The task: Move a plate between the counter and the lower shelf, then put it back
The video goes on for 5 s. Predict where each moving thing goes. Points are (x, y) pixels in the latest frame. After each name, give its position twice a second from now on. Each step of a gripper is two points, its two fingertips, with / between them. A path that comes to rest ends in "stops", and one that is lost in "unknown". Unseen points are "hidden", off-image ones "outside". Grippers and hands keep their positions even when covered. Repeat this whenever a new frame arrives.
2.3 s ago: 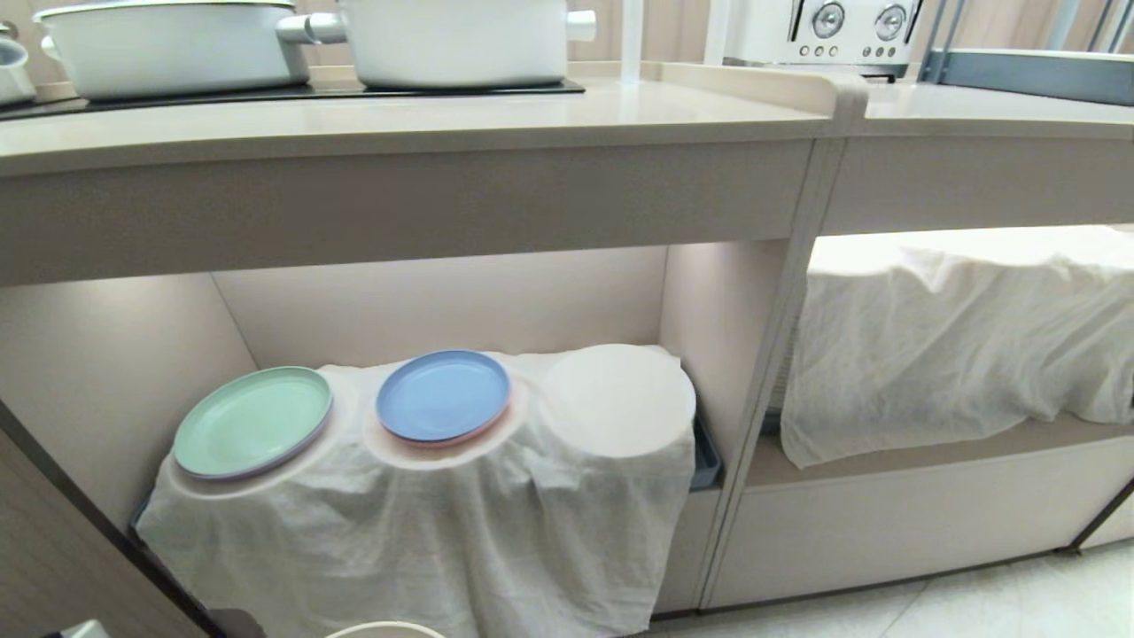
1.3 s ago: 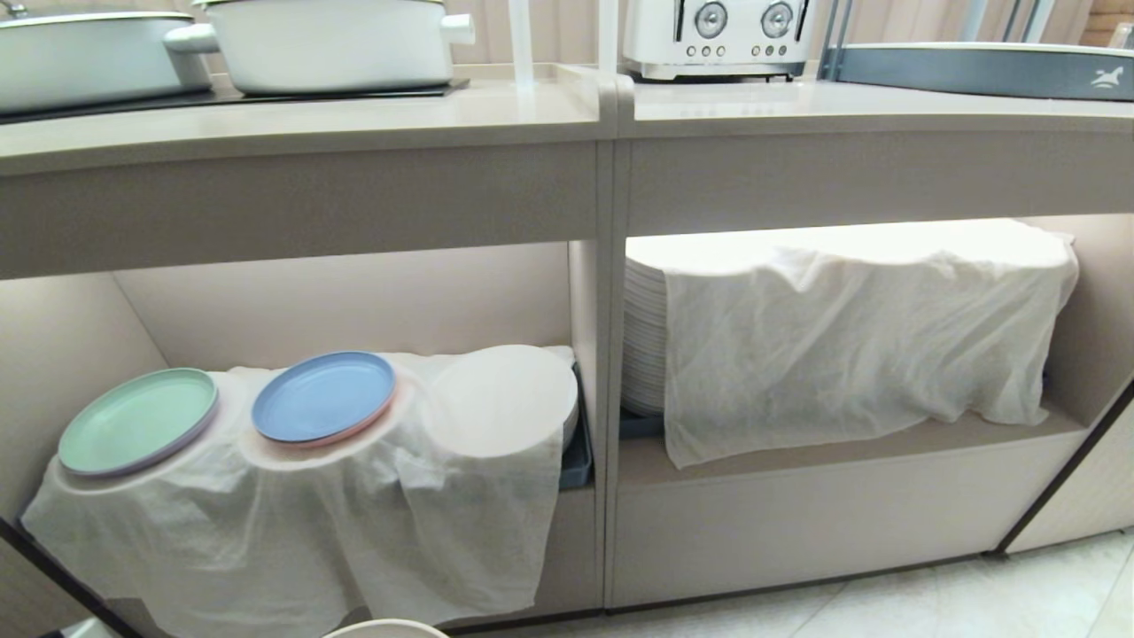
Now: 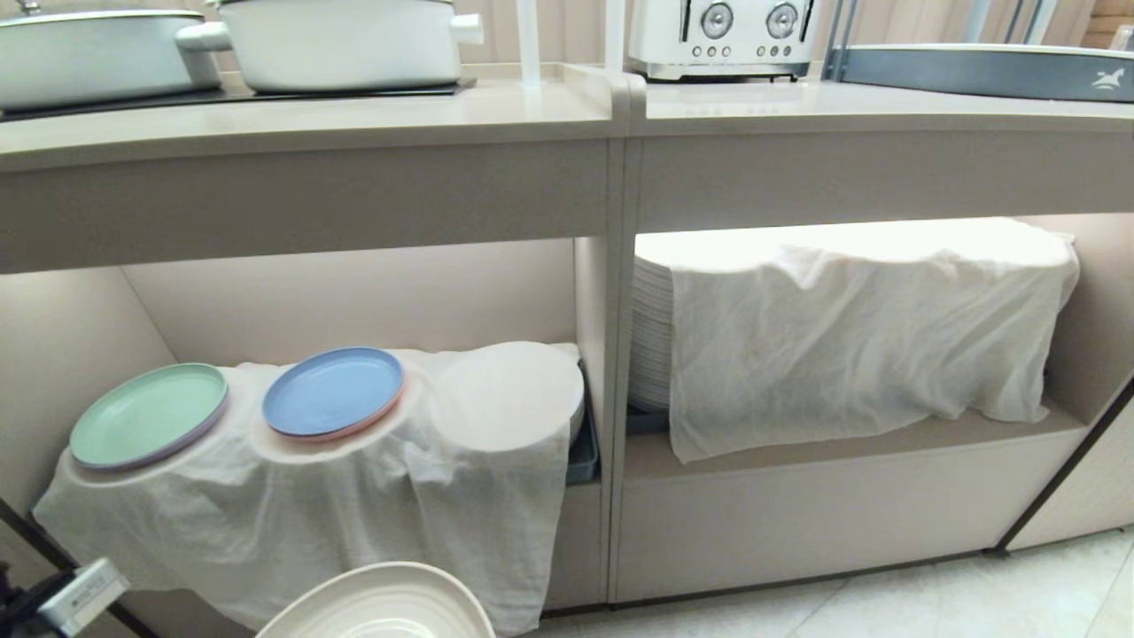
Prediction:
beige plate: (369, 636) (377, 602) (427, 519) (456, 473) (483, 430) (494, 411) (502, 404) (509, 399) (517, 393) stops
robot's left gripper: outside outside (334, 552)/(336, 550) (400, 489)/(402, 486) (416, 473)/(418, 471) (431, 451)/(433, 449) (445, 433)/(447, 431) (456, 434)/(457, 432) (463, 430)/(465, 428) (453, 446)/(478, 419) (445, 455)/(485, 411)

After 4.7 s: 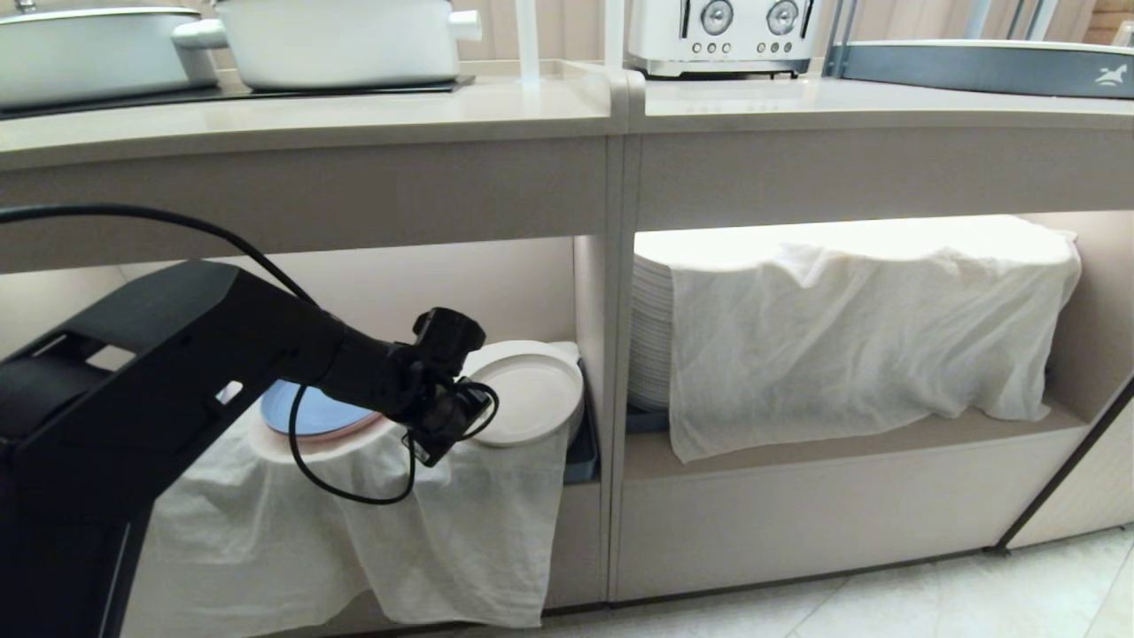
robot's left gripper: (450, 451)/(481, 416) (443, 454)/(486, 406) (434, 456)/(483, 403) (421, 472)/(464, 426) (420, 485)/(422, 483) (363, 502)/(366, 500) (202, 543)/(206, 541) (74, 619)/(79, 617) outside outside outside

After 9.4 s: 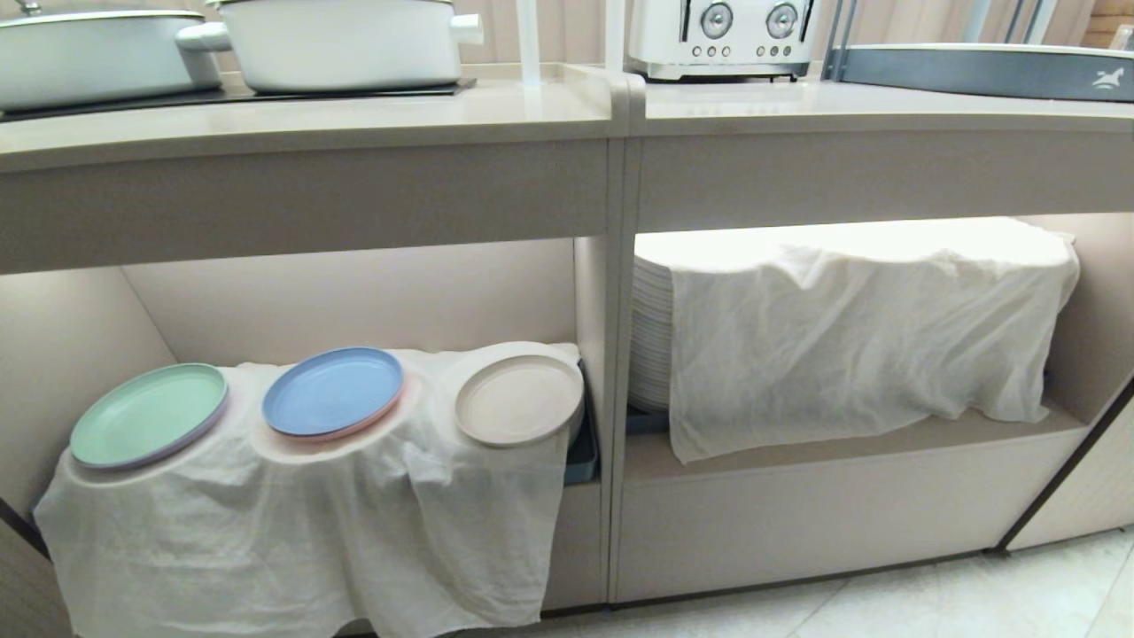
robot's left gripper: outside outside outside outside (139, 545)/(142, 546) (317, 474)/(320, 474) (432, 426)/(434, 425) (450, 446)/(452, 445) (439, 449)/(473, 424) (443, 440)/(492, 403) (448, 436)/(501, 397)

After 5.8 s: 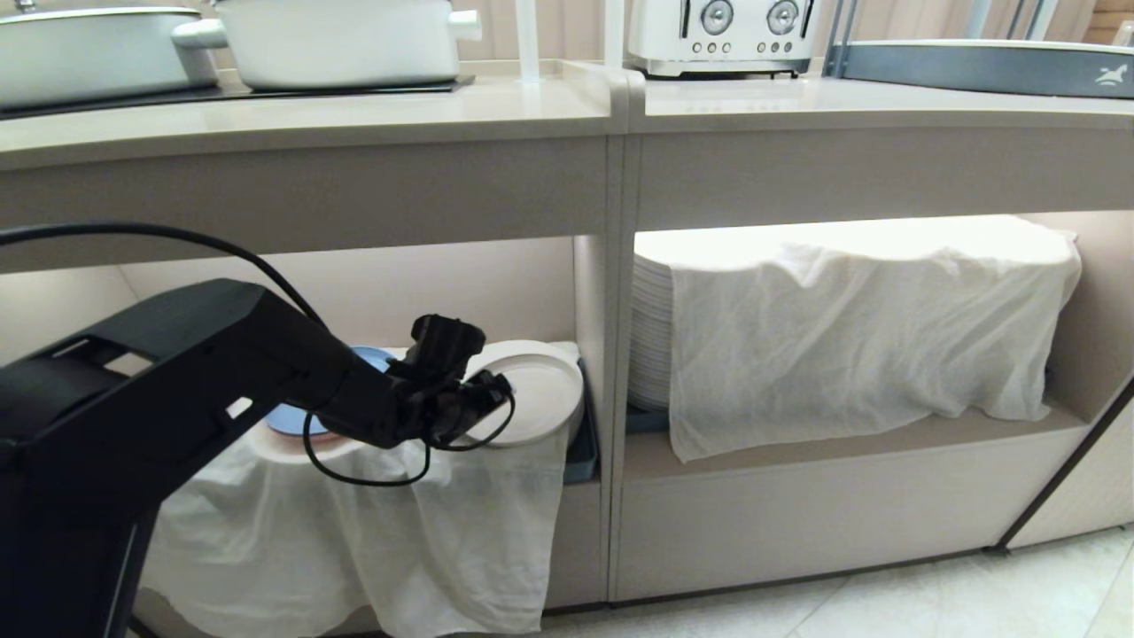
beige plate: (519, 399) (519, 399) (526, 392) (522, 394) (519, 405) (509, 429) (492, 455) (442, 518) (397, 592) (372, 630) (359, 636)
robot's left gripper: (460, 430)/(513, 390) (459, 433)/(512, 395) (482, 418)/(491, 411) (478, 425)/(483, 421) (465, 442)/(470, 438) (446, 460)/(450, 456) (416, 481)/(420, 477) (354, 536)/(359, 531) outside/(279, 636) outside outside

